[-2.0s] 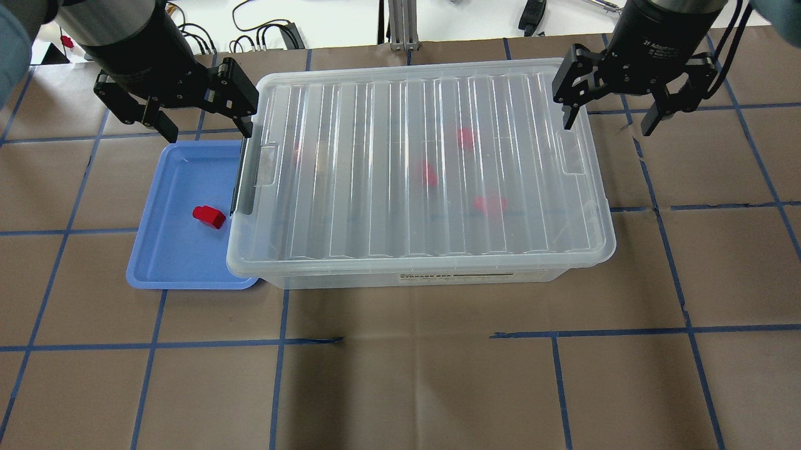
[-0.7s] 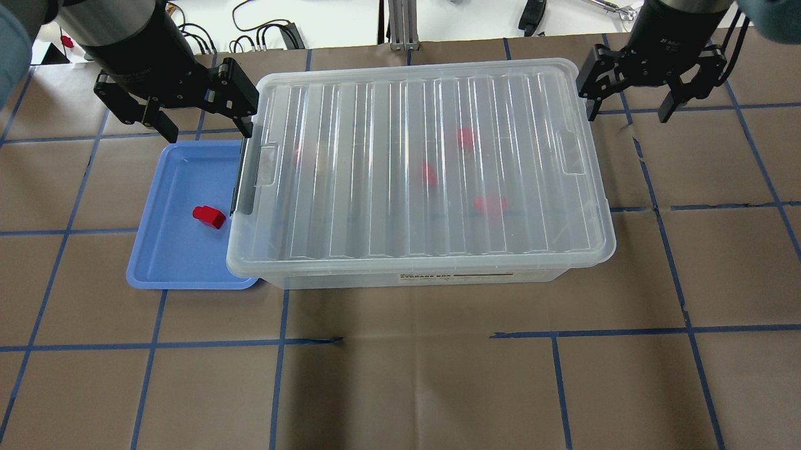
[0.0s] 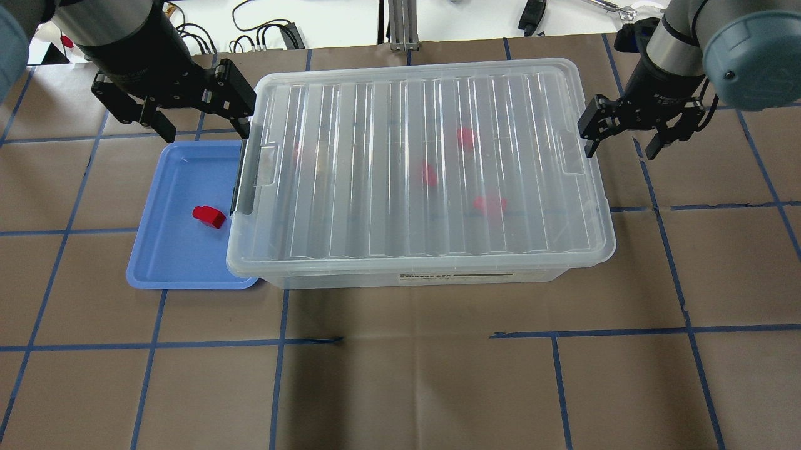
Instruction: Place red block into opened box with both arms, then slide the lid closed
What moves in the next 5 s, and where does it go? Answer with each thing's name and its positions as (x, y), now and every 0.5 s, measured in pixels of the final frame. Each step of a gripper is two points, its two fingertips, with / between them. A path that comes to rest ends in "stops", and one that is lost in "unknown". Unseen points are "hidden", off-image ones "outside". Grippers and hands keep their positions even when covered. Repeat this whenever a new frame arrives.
clear plastic lid: (421, 164) (421, 164) (423, 164) (451, 163) (502, 161) (547, 160) (568, 160) stops
red block: (209, 216) (209, 216) (209, 216) (209, 216) (209, 216) (209, 216) (209, 216) (209, 216) (209, 216) (205, 210) (191, 185)
robot's left gripper: (177, 137)/(245, 133) (183, 138)/(246, 145) (182, 133)/(224, 163) (172, 125)/(181, 171) (150, 133)/(135, 181) (169, 163)/(153, 207) (194, 182)/(181, 222) (210, 185)/(199, 222) (217, 200)/(206, 235) (212, 211)/(207, 225) (193, 185)/(190, 200)
robot's right gripper: (591, 153)/(647, 155) (582, 164)/(636, 166) (587, 173)/(641, 174) (615, 172)/(670, 170) (673, 170)/(730, 168) (719, 168)/(781, 166) (744, 166)/outside (703, 138)/(766, 141) (614, 121)/(677, 132) (575, 105)/(639, 121) (569, 106)/(633, 122)

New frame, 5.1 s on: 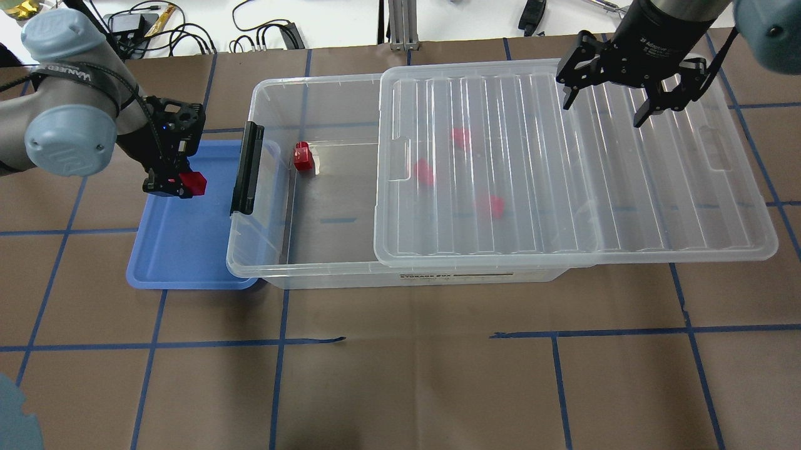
clear plastic lid: (568, 160) (568, 160) (568, 160) (568, 160) (568, 160) (568, 160) (568, 160) (568, 160) (568, 160) (568, 160) (540, 160)
red block: (189, 183) (254, 168) (313, 167) (322, 190) (328, 207) stops
robot's left gripper: (194, 180)/(190, 195) (239, 145)/(239, 162) (311, 164)/(313, 179) (323, 194)/(325, 208) (327, 202)/(330, 216) (324, 187)/(329, 215) (311, 147)/(318, 186) (294, 119)/(305, 164) (266, 116)/(299, 156) (233, 128)/(293, 144) (189, 145)/(259, 140)
robot's right gripper: (569, 106)/(633, 122) (569, 108)/(633, 124) (569, 108)/(633, 124) (570, 109)/(634, 125) (570, 109)/(634, 124) (571, 107)/(635, 122) (601, 103)/(666, 115) (733, 121)/(796, 128) (783, 159)/outside (763, 180)/outside (724, 175)/(779, 175)

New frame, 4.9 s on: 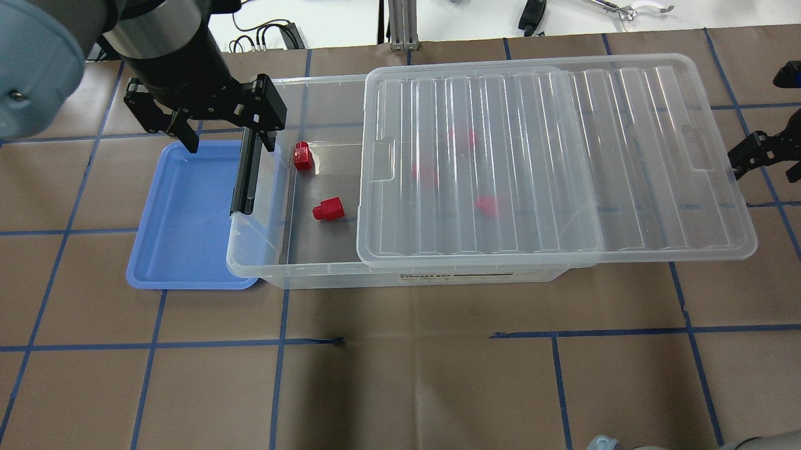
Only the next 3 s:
clear plastic lid: (548, 160) (512, 159) (467, 160) (433, 160) (427, 161) stops
robot's left gripper: (200, 147)/(270, 145) (171, 141)/(240, 136) (173, 141)/(241, 138) (185, 142)/(250, 138) stops
robot's right gripper: (734, 177)/(789, 177) (690, 167)/(743, 167) (646, 160)/(698, 160) (609, 157)/(661, 157) (610, 134)/(665, 134) (594, 101)/(657, 106) (561, 106)/(629, 115)

